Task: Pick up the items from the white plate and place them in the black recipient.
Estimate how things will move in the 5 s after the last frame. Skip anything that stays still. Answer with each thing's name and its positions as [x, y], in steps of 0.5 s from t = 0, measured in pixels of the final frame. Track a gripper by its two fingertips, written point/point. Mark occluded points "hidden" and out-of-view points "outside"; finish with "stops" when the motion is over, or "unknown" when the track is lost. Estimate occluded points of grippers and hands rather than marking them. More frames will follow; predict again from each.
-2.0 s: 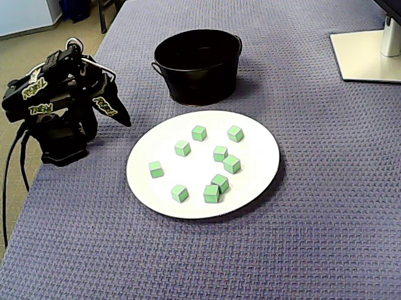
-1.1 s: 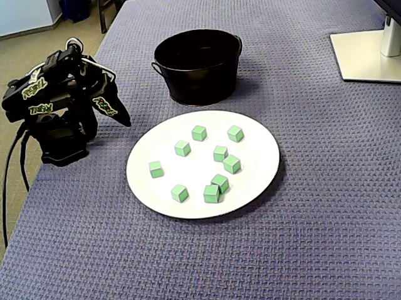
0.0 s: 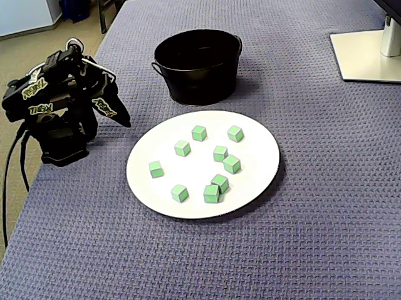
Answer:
green cube: [156, 169] [156, 169] [156, 169] [156, 169] [156, 169] [156, 169] [156, 167] [166, 129] [199, 20] hidden hidden
gripper: [125, 131]/[126, 131] [126, 132]/[126, 131] [128, 135]/[128, 134] [126, 127]/[131, 124] [124, 153]/[143, 149] [139, 174]/[161, 171] [148, 174]/[152, 173] [153, 138]/[155, 138] [203, 24]/[204, 22] [202, 55]/[215, 43] [169, 85]/[208, 82]

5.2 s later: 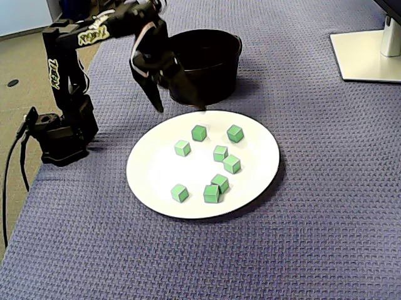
green cube: [182, 148] [182, 148] [181, 148] [178, 121] [192, 75] [209, 39] hidden hidden hidden hidden hidden
green cube: [199, 133] [199, 133] [199, 133] [199, 133] [199, 133] [199, 133] [199, 133] [199, 133] [199, 133] [202, 98] [205, 54]
gripper: [160, 112]/[190, 129] [162, 139]/[191, 162] [167, 145]/[177, 151] [166, 143]/[167, 144] [196, 30]/[197, 28] [202, 63]/[204, 61] [178, 61]/[199, 41] [184, 123]/[204, 106] [188, 144]/[203, 128] [196, 149]/[199, 146] [204, 119]/[206, 117]

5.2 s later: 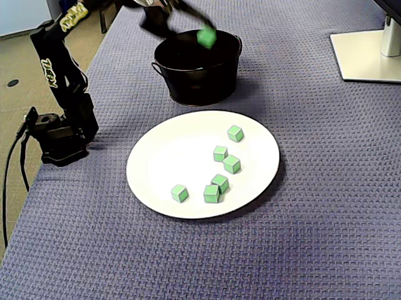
green cube: [206, 37] [214, 7] hidden hidden hidden hidden hidden hidden hidden hidden hidden
green cube: [235, 134] [235, 134] [235, 134] [235, 134] [235, 134] [235, 134] [234, 133] [231, 105] [211, 33] [198, 38] [201, 63]
gripper: [207, 43]/[209, 41] [215, 16]/[217, 14] [200, 57]/[214, 47] [217, 78]/[242, 76] [216, 135]/[236, 149] [222, 137]/[241, 148] [228, 135]/[231, 137] [228, 125]/[230, 125] outside [202, 48]/[201, 47] [193, 34]/[207, 4]

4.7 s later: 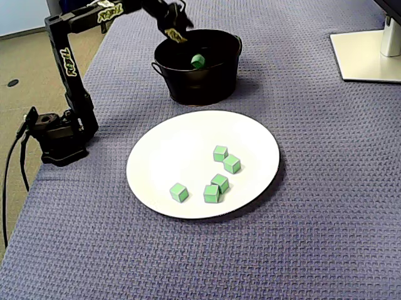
green cube: [198, 61] [202, 64] [207, 68] stops
gripper: [201, 45]/[202, 29] [191, 71]/[215, 42] [203, 130]/[222, 104] [216, 162]/[231, 138] [221, 169]/[228, 156] [225, 168]/[227, 166] [202, 104]/[203, 102] [201, 32]/[203, 31] [190, 49]/[213, 32] [204, 93]/[239, 66] [219, 156]/[252, 131]

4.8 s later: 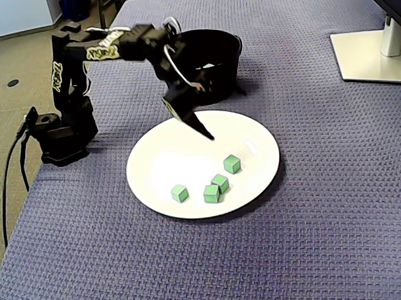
green cube: [232, 164] [232, 164] [231, 165] [229, 161] [220, 114] [199, 15] [195, 66] hidden hidden hidden hidden
gripper: [214, 139]/[249, 114] [224, 161]/[252, 138] [224, 180]/[248, 160] [227, 183]/[233, 179] [225, 128]/[227, 126] [197, 10]/[198, 8] [189, 68]/[203, 59] [162, 81]/[200, 53] [146, 205]/[184, 183] [165, 211]/[185, 198] [168, 207]/[175, 203]

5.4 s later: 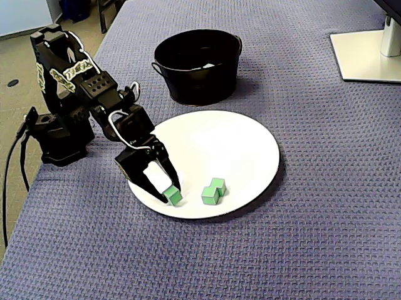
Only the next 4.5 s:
green cube: [173, 196] [197, 108] [213, 54] [210, 61] [207, 67] stops
green cube: [210, 196] [210, 196] [210, 196] [210, 196] [210, 196] [209, 196] [209, 196] [202, 142] [195, 74] [187, 7]
gripper: [168, 204]/[170, 203] [174, 30]/[176, 28] [209, 57]/[211, 56] [202, 58]/[237, 40] [181, 174]/[211, 183] [187, 200]/[214, 208] [193, 202]/[205, 205] [196, 199]/[198, 199] [180, 100]/[182, 99] [191, 18]/[192, 17]

